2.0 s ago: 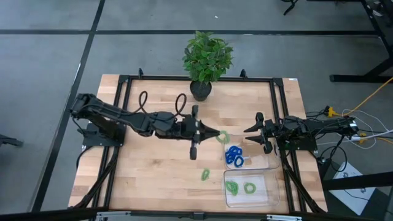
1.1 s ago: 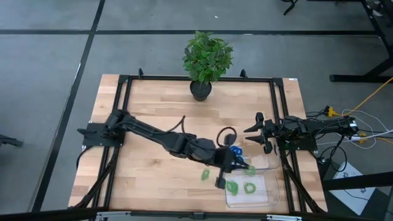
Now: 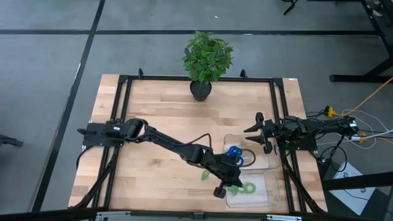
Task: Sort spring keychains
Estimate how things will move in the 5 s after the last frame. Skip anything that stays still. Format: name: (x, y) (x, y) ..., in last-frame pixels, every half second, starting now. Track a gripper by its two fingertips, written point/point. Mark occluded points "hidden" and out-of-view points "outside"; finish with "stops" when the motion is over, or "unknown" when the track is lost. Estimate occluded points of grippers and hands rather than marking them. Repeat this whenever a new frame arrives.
green spring keychain: (243, 188) (242, 185) (242, 182) stops
robot's left gripper: (242, 186)/(242, 187) (243, 181)/(242, 185) (235, 173)/(233, 178) (219, 153)/(217, 157) (204, 154)/(203, 158) (200, 154)/(199, 158) (196, 153)/(196, 157) (203, 165)/(203, 168) (202, 172)/(203, 175) (204, 169)/(205, 172) (207, 168)/(207, 172)

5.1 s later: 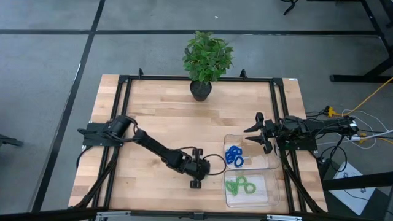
green spring keychain: hidden hidden (213, 143) (222, 138) (233, 151) (246, 173) (243, 182) (239, 181) (237, 179) stops
robot's left gripper: (205, 166)/(204, 170) (202, 167)/(201, 168) (212, 143)/(212, 143) (222, 132)/(222, 132) (237, 146)/(237, 146) (252, 167)/(252, 168) (247, 182)/(247, 182) (245, 174)/(244, 179) (251, 164)/(252, 171) (259, 170)/(256, 177) (226, 152)/(224, 160)

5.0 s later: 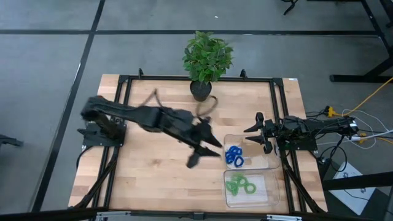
robot's left gripper: (223, 150)/(221, 158) (176, 131)/(173, 138) (154, 125)/(151, 132) (149, 123)/(146, 129) (156, 121)/(155, 126) (157, 115)/(157, 119) stops

